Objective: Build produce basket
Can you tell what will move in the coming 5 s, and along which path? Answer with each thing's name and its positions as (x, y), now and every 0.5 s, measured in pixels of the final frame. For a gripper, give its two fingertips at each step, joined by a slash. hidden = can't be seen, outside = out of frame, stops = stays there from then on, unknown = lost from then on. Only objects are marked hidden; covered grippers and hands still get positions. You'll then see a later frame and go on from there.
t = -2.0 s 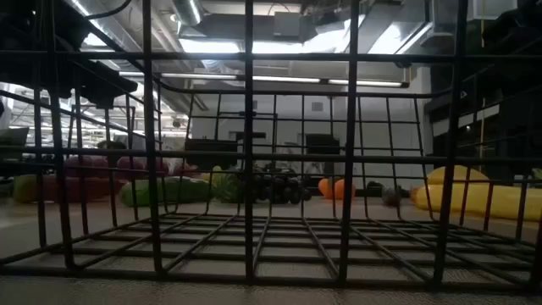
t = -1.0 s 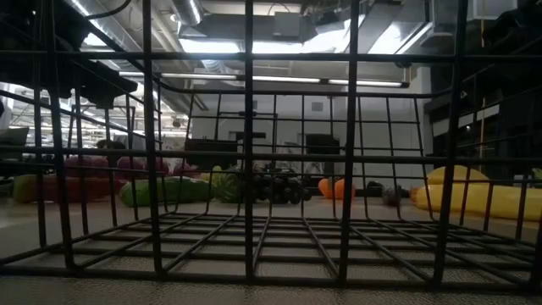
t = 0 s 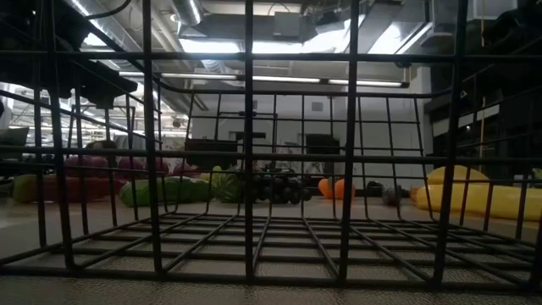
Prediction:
left gripper: (105, 107)/(135, 86) (105, 107)/(135, 86) (105, 107)/(135, 86) (105, 107)/(135, 86) (105, 107)/(135, 86) (105, 107)/(136, 85) (105, 108)/(136, 83) (103, 108)/(141, 68) (102, 108)/(142, 68) (90, 102)/(142, 83) (104, 134)/(151, 124)
right gripper: outside outside outside (460, 111)/(461, 90) (453, 108)/(453, 86) (450, 112)/(450, 90) (442, 115)/(443, 94) (429, 110)/(432, 86) (425, 83)/(427, 64) (425, 44)/(427, 17) (422, 42)/(423, 20)

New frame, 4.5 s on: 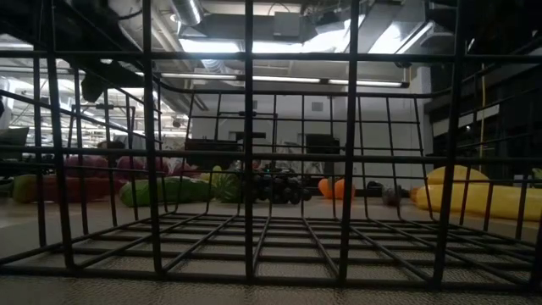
bright red chili pepper: hidden hidden hidden hidden hidden hidden (183, 5) hidden (243, 197) stops
left gripper: (90, 102)/(142, 83) (104, 134)/(151, 124) (119, 166)/(159, 164) (125, 182)/(156, 180) (137, 160)/(161, 159) (157, 83)/(178, 81) (174, 17)/(193, 15) (183, 19)/(202, 27) (147, 27)/(180, 55) (93, 110)/(133, 121) (60, 158)/(84, 162)
right gripper: (425, 44)/(427, 17) (422, 42)/(423, 20) (419, 39)/(420, 23) stops

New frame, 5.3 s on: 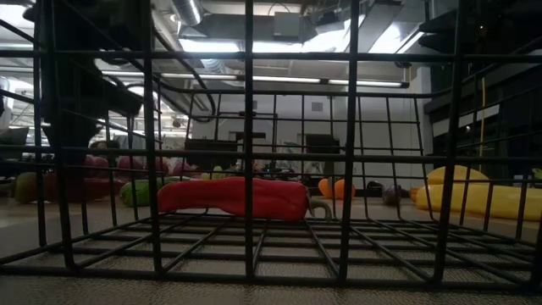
dark red pepper: (69, 188) (123, 133) (193, 103) (329, 166) (439, 217) stops
left gripper: (61, 193)/(78, 191) (106, 141)/(124, 138) (147, 93)/(169, 88) (172, 57)/(207, 53) (183, 48)/(224, 45) (148, 134)/(172, 131) (138, 165)/(175, 163) (143, 177)/(173, 176) (148, 189)/(172, 188) (151, 197)/(171, 195) outside

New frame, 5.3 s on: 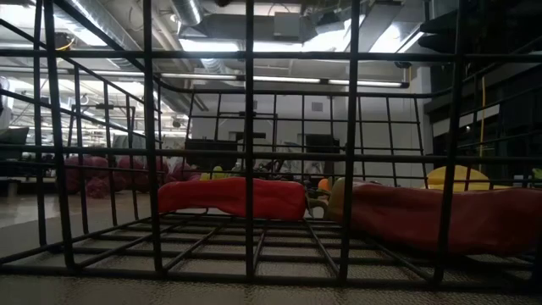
green cucumber: hidden hidden (264, 212) (252, 216) stops
yellow banana: (484, 201) (484, 201) (484, 201) (484, 201) (484, 201) (484, 201) (484, 201) (484, 201) (483, 201) (475, 200) (466, 197)
left gripper: outside outside (202, 18)/(230, 16) (169, 42)/(200, 47) (135, 69)/(166, 63) (116, 86)/(150, 73) (118, 87)/(160, 75) (119, 87)/(168, 76) stops
right gripper: (418, 43)/(419, 27) (418, 43)/(419, 27) (418, 43)/(419, 27) (421, 48)/(424, 32) (429, 60)/(437, 45) (441, 87)/(457, 74) (461, 135)/(487, 128) (474, 176)/(511, 175) (465, 192)/(509, 190) (452, 202)/(491, 201) (444, 200)/(465, 199)

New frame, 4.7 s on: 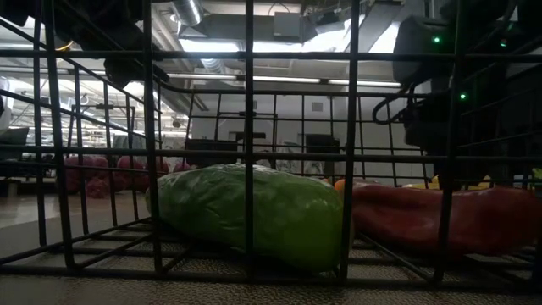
yellow banana: (474, 200) (461, 195) (386, 92) (316, 35) (299, 147) (324, 163) stops
right gripper: (449, 203)/(474, 202) (440, 198)/(459, 197) (375, 95)/(395, 92) (321, 17)/(346, 17) (320, 41)/(362, 51) (364, 59)/(391, 52) (390, 94)/(403, 81) (372, 151)/(385, 152) (369, 180)/(387, 186) (372, 184)/(391, 185) (370, 158)/(387, 157)

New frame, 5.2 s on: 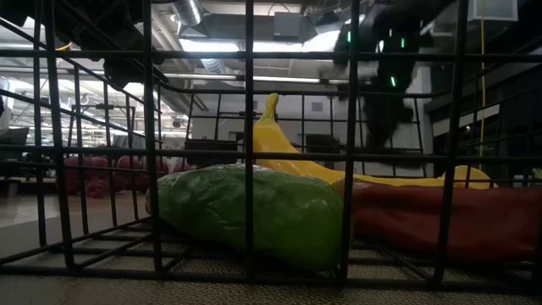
purple eggplant: (378, 141) (319, 20) hidden (387, 33) (374, 136) (371, 157) stops
right gripper: (369, 147)/(385, 146) (312, 25)/(334, 24) outside (367, 16)/(401, 13) (338, 8)/(384, 2) (374, 46)/(391, 42) (360, 124)/(383, 124) (352, 160)/(379, 161) (346, 186)/(377, 188) (351, 190)/(371, 190) (347, 161)/(366, 161)

